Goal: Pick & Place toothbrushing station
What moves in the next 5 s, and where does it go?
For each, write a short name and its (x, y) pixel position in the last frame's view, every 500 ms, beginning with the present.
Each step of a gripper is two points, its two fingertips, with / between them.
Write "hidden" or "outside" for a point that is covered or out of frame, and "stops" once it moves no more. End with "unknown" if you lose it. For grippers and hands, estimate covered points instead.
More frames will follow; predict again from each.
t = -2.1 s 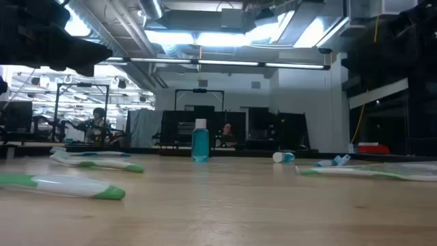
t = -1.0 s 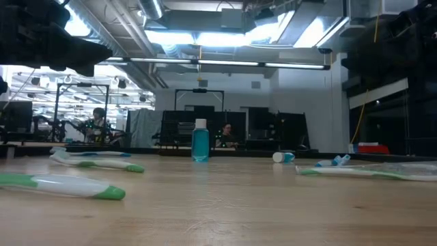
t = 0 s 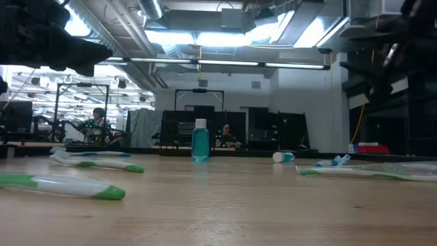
robot's left gripper: (112, 54)/(108, 51) (109, 9)/(104, 1) outside outside outside outside outside (135, 13)/(138, 10) (140, 41)/(149, 38) (184, 91)/(195, 87) (188, 113)/(206, 110)
robot's right gripper: (347, 37)/(339, 62) outside/(353, 6) outside outside outside outside outside outside outside outside outside

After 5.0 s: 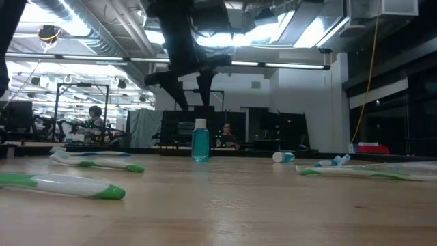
blue mouthwash bottle with white cap: (200, 141) (200, 141) (200, 141) (200, 141) (201, 141) (203, 141) (201, 135) (200, 127) (190, 108) (182, 98) (185, 102)
robot's left gripper: (188, 113)/(206, 110) (191, 113)/(206, 112) (192, 114)/(208, 112) (192, 117)/(208, 116) (192, 121)/(208, 120) (197, 127)/(213, 126) (200, 127)/(208, 126) (197, 117)/(205, 116) (179, 78)/(186, 78) (178, 85)/(184, 84) (183, 93)/(188, 93)

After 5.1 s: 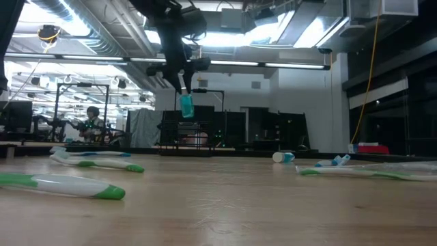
blue mouthwash bottle with white cap: (186, 103) (186, 105) (186, 111) (186, 113) (185, 115) (188, 118) stops
robot's left gripper: (183, 93)/(188, 93) (181, 94)/(187, 93) (184, 101)/(189, 100) (182, 104)/(187, 104) (181, 104)/(187, 104) (185, 110)/(192, 109) (184, 106)/(193, 106) (171, 76)/(179, 76) (159, 54)/(168, 50) (231, 99)/(240, 96) (266, 137)/(283, 134)

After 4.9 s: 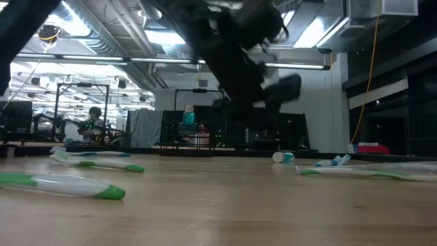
blue mouthwash bottle with white cap: (284, 157) (284, 157) (284, 157) (283, 157) (273, 153) (210, 87) (173, 66) (169, 76) (169, 89) (172, 100) (185, 105)
robot's left gripper: (263, 133)/(280, 130) (270, 139)/(286, 138) (269, 150)/(283, 148) (270, 159)/(280, 158) (261, 154)/(268, 154) (193, 75)/(200, 75) (155, 50)/(161, 48) (159, 71)/(165, 70) (158, 85)/(164, 83) (164, 87)/(169, 85) (175, 96)/(180, 93)

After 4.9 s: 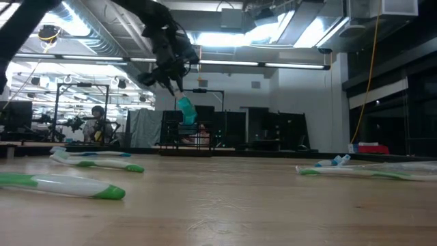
blue mouthwash bottle with white cap: (185, 106) (184, 100) (186, 98) (199, 82) (153, 80) (129, 94) (103, 111) (87, 124) (86, 131) (90, 133) (95, 135)
robot's left gripper: (175, 95)/(180, 93) (174, 87)/(179, 85) (177, 87)/(182, 85) (187, 69)/(192, 66) (136, 58)/(141, 56) (113, 73)/(118, 69) (82, 89)/(85, 87) (79, 99)/(81, 98) (78, 106)/(80, 105) (83, 107)/(85, 106) (89, 111)/(91, 111)

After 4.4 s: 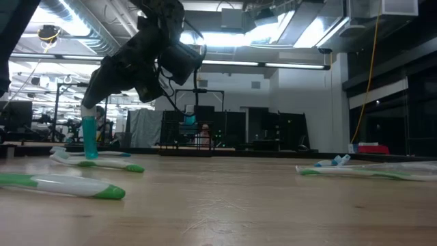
blue mouthwash bottle with white cap: (89, 133) (94, 135) (99, 136) (103, 137) (105, 137) (114, 132) (147, 106) (175, 89) (185, 103) (184, 106) (184, 113)
robot's left gripper: (82, 107)/(84, 106) (88, 111)/(91, 110) (93, 113)/(96, 113) (97, 115)/(101, 114) (108, 120)/(113, 119) (104, 118)/(108, 118) (138, 91)/(143, 90) (168, 79)/(174, 78) (179, 90)/(185, 89) (178, 98)/(183, 97) (178, 102)/(184, 101)

